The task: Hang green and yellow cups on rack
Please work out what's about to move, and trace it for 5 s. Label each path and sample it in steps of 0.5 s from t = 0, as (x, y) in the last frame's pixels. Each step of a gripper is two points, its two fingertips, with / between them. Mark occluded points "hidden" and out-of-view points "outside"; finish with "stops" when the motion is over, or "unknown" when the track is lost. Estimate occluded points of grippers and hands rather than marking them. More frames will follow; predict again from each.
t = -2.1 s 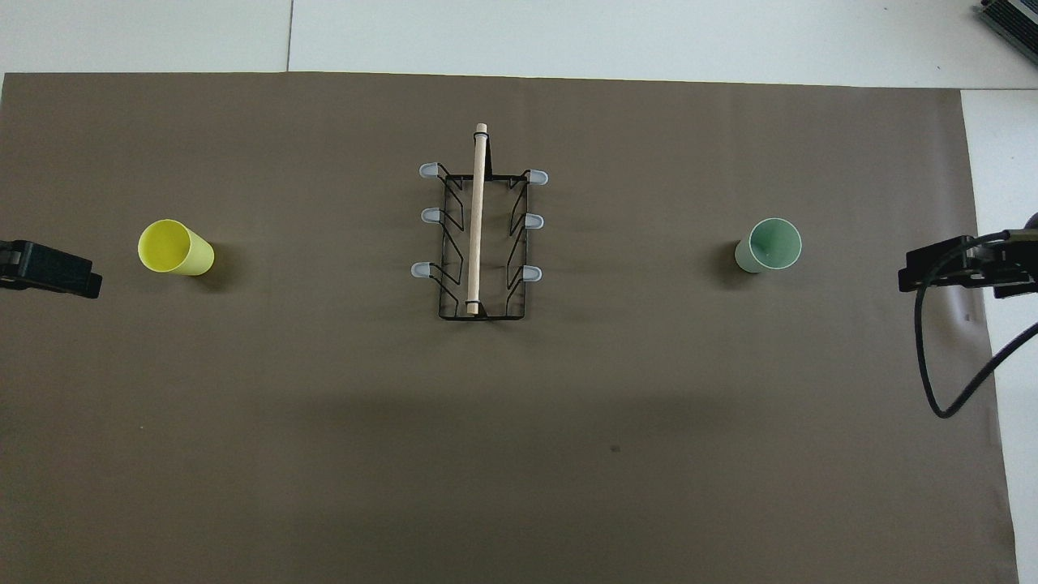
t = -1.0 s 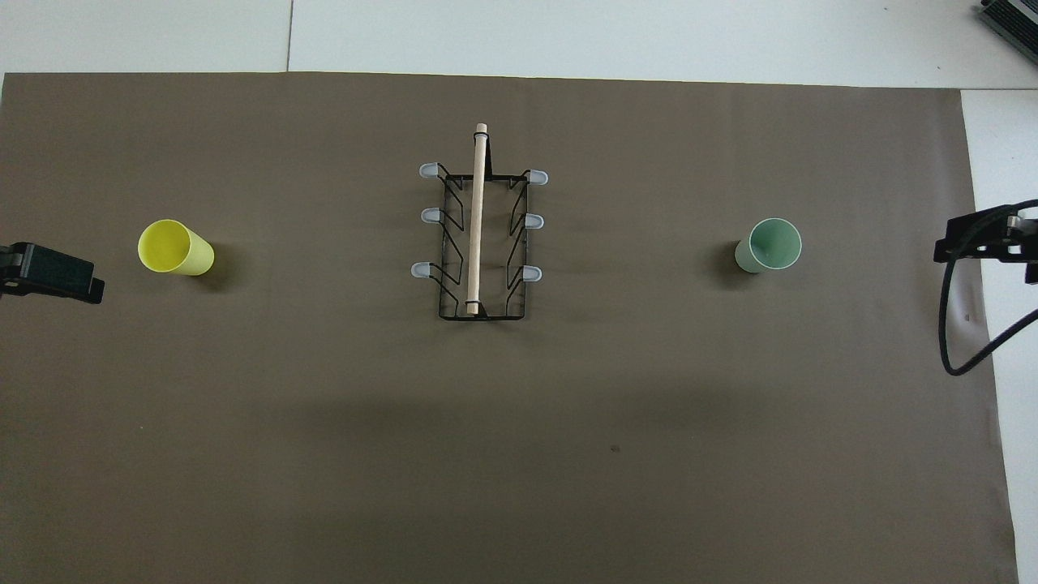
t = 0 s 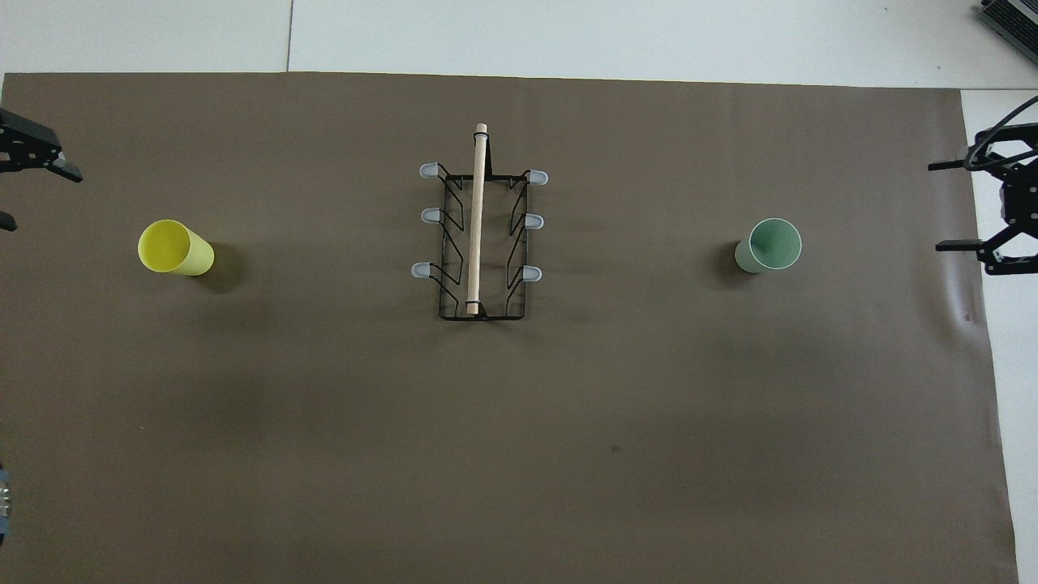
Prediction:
green cup: (769, 245) (769, 245) (769, 245) (769, 245) (769, 245) (769, 245) (766, 243) (764, 239) (764, 219) (766, 197) (757, 182)
robot's left gripper: (72, 172)/(13, 219) (67, 173)/(48, 238) (74, 227)/(84, 288) (112, 240)/(135, 289) (127, 258)/(156, 300) (140, 260)/(175, 299) (146, 251)/(187, 287) (174, 240)/(217, 272) (170, 233)/(217, 265) (165, 216)/(215, 244) (171, 219)/(214, 243)
robot's right gripper: (938, 242)/(933, 169) (916, 251)/(928, 182) (903, 260)/(921, 197) (872, 271)/(886, 214) (813, 278)/(823, 224) (789, 272)/(801, 222) (768, 270)/(780, 221) (759, 263)/(769, 221) (755, 239)/(762, 198) (765, 209)/(767, 166) (764, 190)/(758, 161)

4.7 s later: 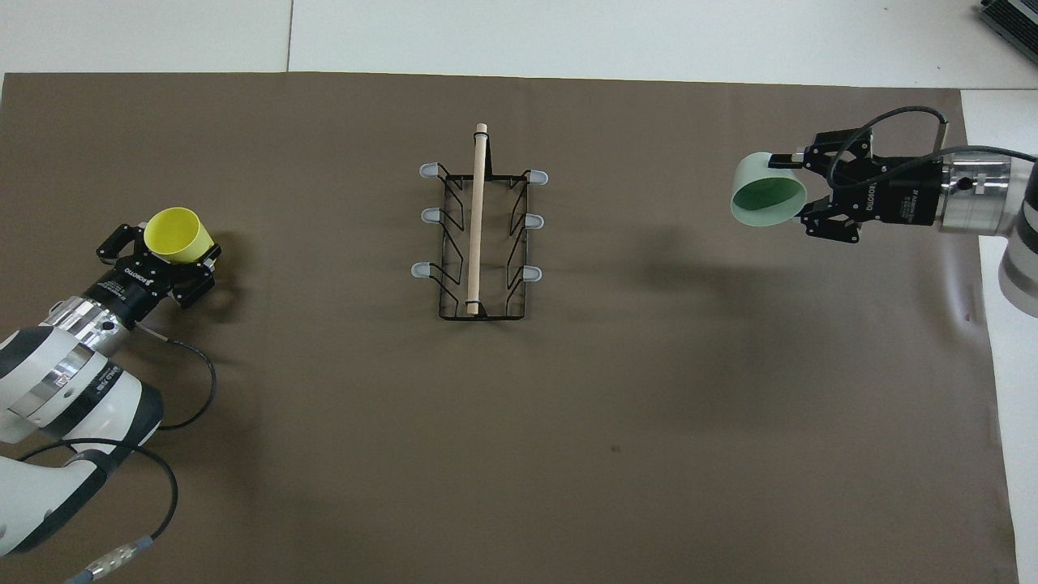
yellow cup: (178, 237) (172, 235) (146, 222) (121, 221) (118, 236) (118, 245) (112, 253) (108, 253) (111, 247) (115, 238) (118, 228)
green cup: (767, 190) (748, 177) (715, 179) (612, 208) (577, 236) (566, 250) (550, 267) (537, 273) (531, 273) (530, 271) (544, 256)
robot's left gripper: (166, 217)/(215, 244) (174, 219)/(210, 238) (145, 199)/(185, 221) (125, 193)/(166, 225) (125, 205)/(161, 244) (125, 218)/(151, 265) (120, 220)/(138, 271) (118, 222)/(129, 274) (108, 218)/(119, 271) (109, 209)/(118, 264) (112, 199)/(118, 255)
robot's right gripper: (775, 201)/(774, 163) (754, 185)/(745, 166) (728, 172)/(713, 185) (627, 191)/(601, 219) (606, 227)/(576, 256) (581, 247)/(551, 278) (570, 256)/(539, 288) (555, 263)/(525, 295) (553, 262)/(523, 295) (550, 258)/(521, 292) (567, 240)/(537, 274)

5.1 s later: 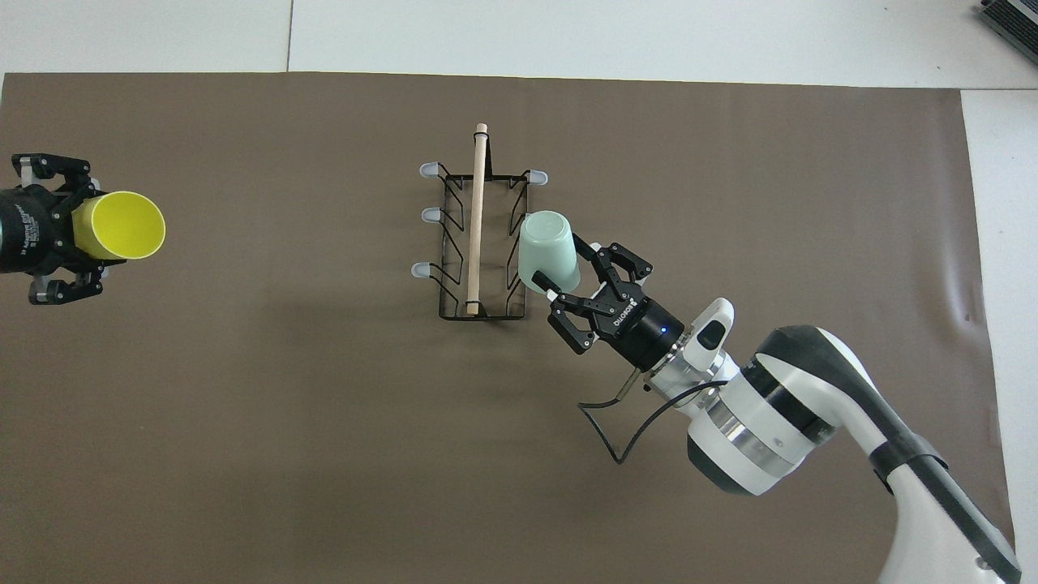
yellow cup: (118, 225) (139, 217) (135, 216) (136, 217) (164, 219) (220, 228) (262, 246) (318, 252) (371, 242) (397, 258) (407, 278)
green cup: (548, 251) (541, 257) (532, 269) (526, 279) stops
robot's left gripper: (108, 190)/(114, 246) (124, 186)/(126, 243) (119, 185)/(118, 241) (119, 184)/(117, 241) (147, 184)/(138, 239) (217, 196)/(201, 248) (293, 217)/(273, 266) (342, 227)/(322, 272) (383, 210)/(363, 253) (409, 225)/(385, 266) (415, 250)/(390, 289)
robot's right gripper: (568, 240)/(538, 273) (561, 244)/(531, 277) (553, 254)/(524, 287) (559, 258)/(521, 301) (590, 239)/(544, 283) (671, 211)/(621, 254) (726, 202)/(675, 244) (780, 183)/(735, 232) (807, 190)/(760, 233) (852, 203)/(798, 235) (935, 244)/(860, 252)

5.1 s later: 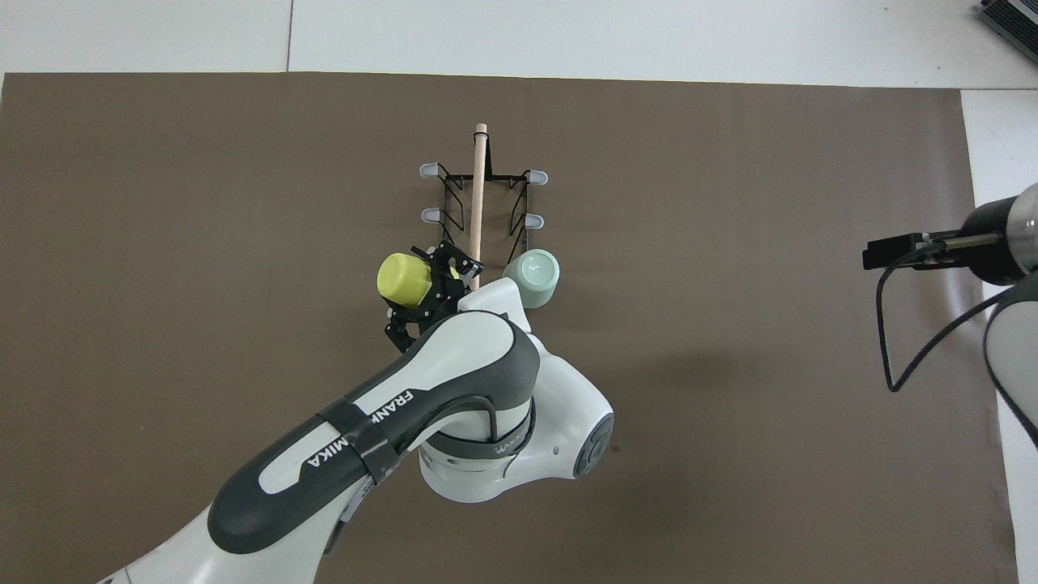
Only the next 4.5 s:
yellow cup: (407, 281) (428, 275) (433, 274) hidden (435, 274) stops
robot's left gripper: (415, 249)/(388, 291) (434, 238)/(398, 295) (411, 237)/(371, 298) (342, 211)/(293, 272) (276, 218)/(208, 269) (225, 248)/(146, 275) (172, 254)/(88, 259) (106, 243)/(8, 239) (101, 257)/(0, 252) (105, 269)/(5, 264)
robot's right gripper: (945, 256)/(869, 258) (1024, 303)/(931, 295) (1024, 306)/(930, 298) stops

